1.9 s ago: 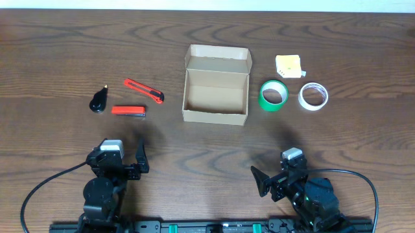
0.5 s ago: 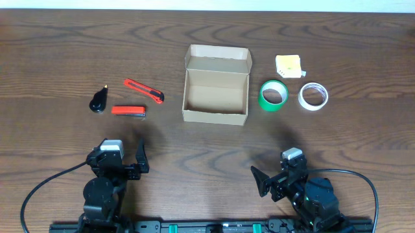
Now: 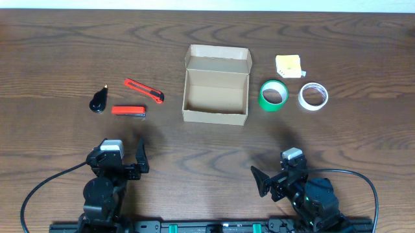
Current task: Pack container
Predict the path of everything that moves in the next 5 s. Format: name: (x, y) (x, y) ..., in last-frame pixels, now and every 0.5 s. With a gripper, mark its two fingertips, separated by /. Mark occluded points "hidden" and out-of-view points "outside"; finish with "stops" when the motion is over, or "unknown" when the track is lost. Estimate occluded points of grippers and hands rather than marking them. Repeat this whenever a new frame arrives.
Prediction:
green tape roll: (273, 96) (273, 96) (273, 96) (273, 96) (273, 96) (273, 96) (273, 96) (273, 97) (272, 94) (268, 53) (250, 42)
robot's right gripper: (252, 168)/(280, 155) (252, 168)/(280, 155) (252, 168)/(280, 155) (252, 168)/(280, 155) (253, 162)/(277, 158) (260, 140)/(287, 136) (276, 102)/(305, 104) (274, 96)/(297, 98) (283, 99)/(283, 99) (296, 44)/(297, 44) (228, 57)/(228, 57)

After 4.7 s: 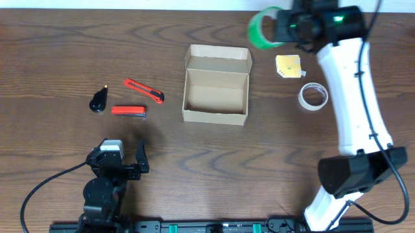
green tape roll: (266, 28) (239, 51) (212, 74) (202, 85) (203, 89) (206, 92) stops
robot's right gripper: (276, 28)/(277, 28) (222, 77)/(223, 77) (221, 81)/(221, 81) (217, 91)/(217, 91) (219, 92)/(219, 92) (216, 88)/(217, 88) (208, 88)/(226, 93) (215, 81)/(236, 83) (267, 78)/(292, 82) (304, 93)/(326, 102) (298, 99)/(316, 104)

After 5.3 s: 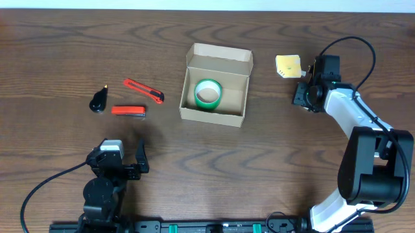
white tape roll: (313, 96) (313, 96) (313, 98) (314, 89) (248, 57) hidden hidden hidden hidden hidden hidden
robot's right gripper: (297, 96)/(312, 100) (297, 95)/(309, 98) (298, 97)/(304, 98) (302, 81)/(302, 81) (231, 62)/(231, 62) (195, 95)/(195, 95) (196, 87)/(196, 87) (198, 83)/(198, 83) (192, 84)/(202, 85) (190, 78)/(206, 78) (267, 29)/(304, 37)

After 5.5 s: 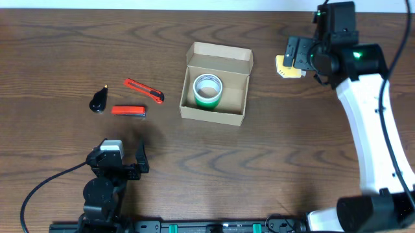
yellow sticky note pad: (289, 66) (289, 66) (289, 66) (289, 66) (289, 67) (281, 58) (274, 49) (267, 41) (229, 50) (216, 56) (213, 66)
robot's right gripper: (289, 53)/(326, 58) (280, 51)/(313, 55) (288, 58)/(316, 63) (277, 57)/(303, 62) (277, 62)/(299, 65) (279, 61)/(299, 64) (286, 42)/(307, 46) (258, 27)/(279, 28) (208, 40)/(231, 33) (213, 40)/(235, 32) (202, 69)/(222, 60)

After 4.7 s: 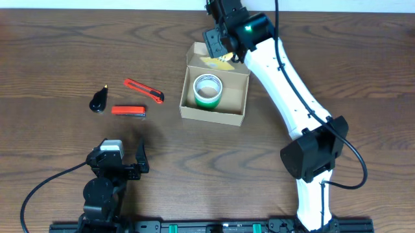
yellow sticky note pad: (218, 58) (210, 71) (207, 82) (207, 85) stops
robot's left gripper: (109, 139)/(142, 140) (109, 139)/(142, 140) (109, 139)/(142, 140) (109, 139)/(142, 140) (109, 139)/(142, 140) (109, 139)/(142, 140) (109, 139)/(142, 140) (109, 139)/(142, 140) (109, 139)/(142, 140) (118, 142)/(149, 143) (101, 110)/(137, 104)
robot's right gripper: (211, 45)/(233, 37) (198, 72)/(218, 62) (198, 83)/(219, 71) (195, 86)/(217, 71) (193, 92)/(212, 74) (192, 91)/(214, 69) (243, 78)/(274, 64) (271, 120)/(305, 105) (279, 150)/(314, 131) stops

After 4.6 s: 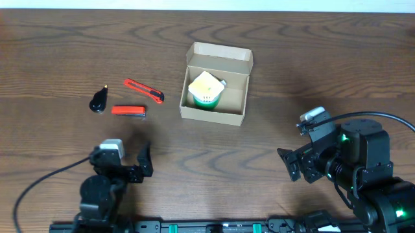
red stapler: (128, 111) (128, 111) (128, 111) (128, 111) (128, 111) (128, 111) (128, 110) (127, 107) (140, 87) (185, 66) (224, 73)
robot's left gripper: (115, 141)/(147, 142) (105, 94)/(141, 87) (126, 92)/(151, 75) (126, 114)/(143, 90) (128, 124)/(141, 100) (129, 122)/(137, 103) (131, 119)/(136, 108) (133, 115)/(134, 111) (131, 88)/(134, 85) (192, 61)/(196, 60) (227, 78)/(231, 79)

